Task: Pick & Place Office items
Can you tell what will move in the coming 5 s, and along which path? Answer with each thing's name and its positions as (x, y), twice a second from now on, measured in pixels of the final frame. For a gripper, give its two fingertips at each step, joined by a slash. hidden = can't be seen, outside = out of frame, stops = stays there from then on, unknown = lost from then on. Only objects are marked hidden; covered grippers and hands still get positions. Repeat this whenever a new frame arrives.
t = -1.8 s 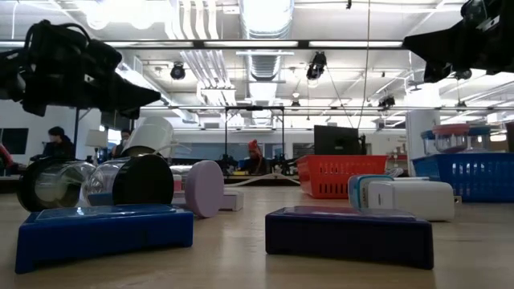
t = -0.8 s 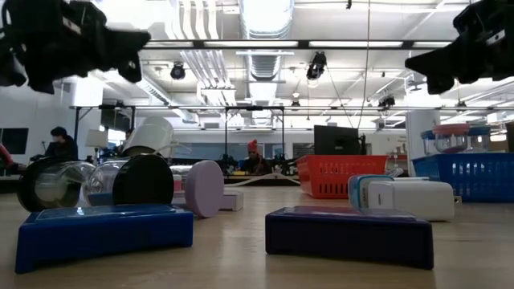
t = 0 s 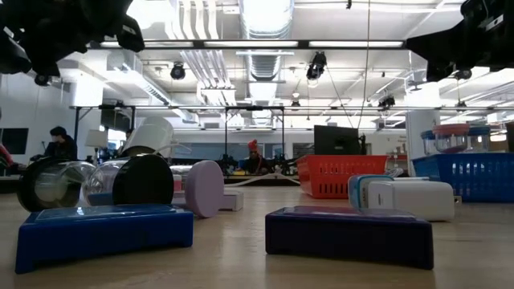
robot's left gripper: outside (162, 27)/(162, 27) (171, 24)/(170, 24) (181, 18)/(181, 18) (199, 26)/(199, 26) (234, 24)/(233, 24) (263, 39)/(263, 39) (295, 75)/(295, 75) (332, 93)/(332, 93) (334, 90)/(334, 89) (306, 71)/(306, 70)

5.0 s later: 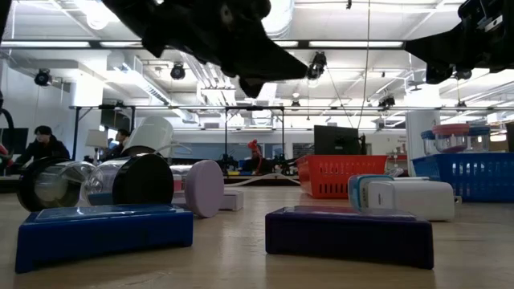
black hourglass with blue sand: (95, 185) (95, 185) (95, 185) (95, 185) (95, 185) (95, 185) (95, 185) (95, 185) (93, 185) (95, 186) (105, 185)
robot's left gripper: (306, 71)/(306, 70) (251, 64)/(251, 63) (214, 62)/(214, 62) (204, 67)/(204, 67) (200, 57)/(200, 57) (172, 82)/(171, 81) (127, 65)/(105, 48) (84, 97)/(28, 73) (88, 154)/(31, 148) (93, 189)/(34, 194) (102, 195)/(54, 200)

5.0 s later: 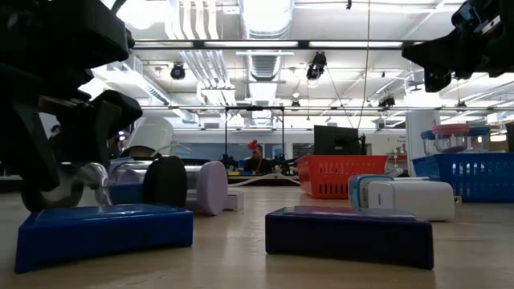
black hourglass with blue sand: (105, 185) (98, 182) (117, 104) (99, 132) (82, 160) (68, 182) (68, 182) (68, 182) (64, 180) hidden hidden
lavender hourglass: (165, 187) (164, 187) (163, 187) (160, 187) (156, 188) (153, 188) stops
flat white box: (208, 201) (208, 201) (208, 201) (237, 201) (265, 201) (288, 201) stops
pink and white charger: hidden (167, 189) (167, 189) (188, 189) (209, 190) (226, 190) stops
robot's left gripper: (102, 195)/(54, 200) (91, 191)/(48, 194) (114, 121)/(81, 116) (123, 40)/(102, 29) (105, 38)/(104, 38) (59, 123)/(51, 117) (59, 150)/(62, 142) (49, 194)/(49, 206) (48, 200)/(45, 207) (75, 175)/(66, 179) (112, 65)/(94, 59)
robot's right gripper: (402, 54)/(402, 54) (401, 55)/(401, 55) (401, 56)/(401, 56) (397, 42)/(396, 43) (365, 42)/(359, 49) (350, 53)/(342, 63) (361, 46)/(359, 49) (361, 50)/(361, 50) (361, 51)/(361, 51) (361, 52)/(361, 52) (352, 53)/(351, 53)

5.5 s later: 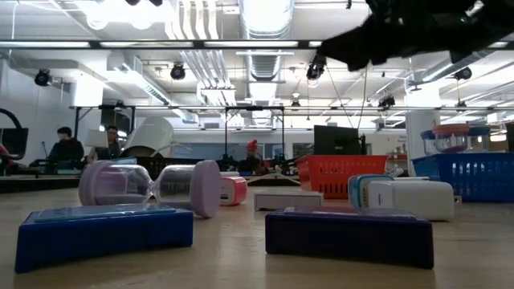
black hourglass with blue sand: hidden hidden (195, 2) (195, 2) (195, 2) (195, 3) (195, 5) (197, 11) (220, 15) (270, 4) (330, 4)
robot's left gripper: (160, 7)/outside (177, 14)/outside (187, 26)/(175, 13) (187, 26)/(176, 14) (188, 28)/(177, 15) (188, 28)/(177, 15) (187, 31)/(177, 19) (188, 31)/(177, 19) (171, 6)/outside (153, 8)/outside (157, 48)/(157, 48)
robot's right gripper: (320, 46)/(316, 50) outside/(266, 5) outside outside outside outside outside (204, 1)/outside outside outside outside

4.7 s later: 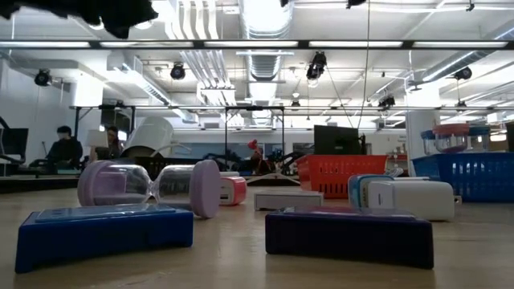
black hourglass with blue sand: (291, 0) (356, 7) (429, 25) (492, 64) (509, 100) (504, 115) (501, 130) (501, 143) (503, 149) (503, 147) (504, 142)
robot's left gripper: (159, 13)/(151, 4) (152, 40)/(152, 40) (148, 49)/(148, 49) (148, 42)/(148, 42) stops
robot's right gripper: outside outside outside/(438, 11) (505, 45)/(490, 60) (507, 79)/(497, 88) (497, 100)/(490, 105) (496, 122)/(493, 124) (487, 129)/(487, 131) (491, 145)/(489, 145) (483, 129)/(479, 132) (466, 116)/(464, 117)

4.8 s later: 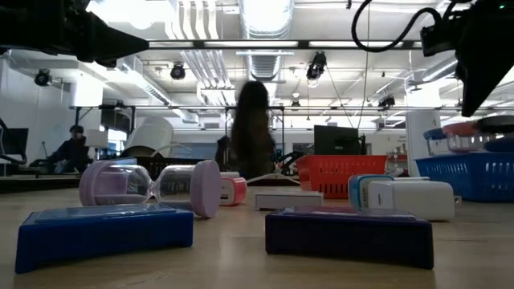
robot's right gripper: (467, 114)/(465, 116) (463, 111)/(461, 113) (489, 95)/(488, 95) outside outside (483, 103)/(483, 103) (502, 86)/(483, 88) outside/(466, 92) outside/(477, 116) outside/(474, 128) outside/(477, 139)

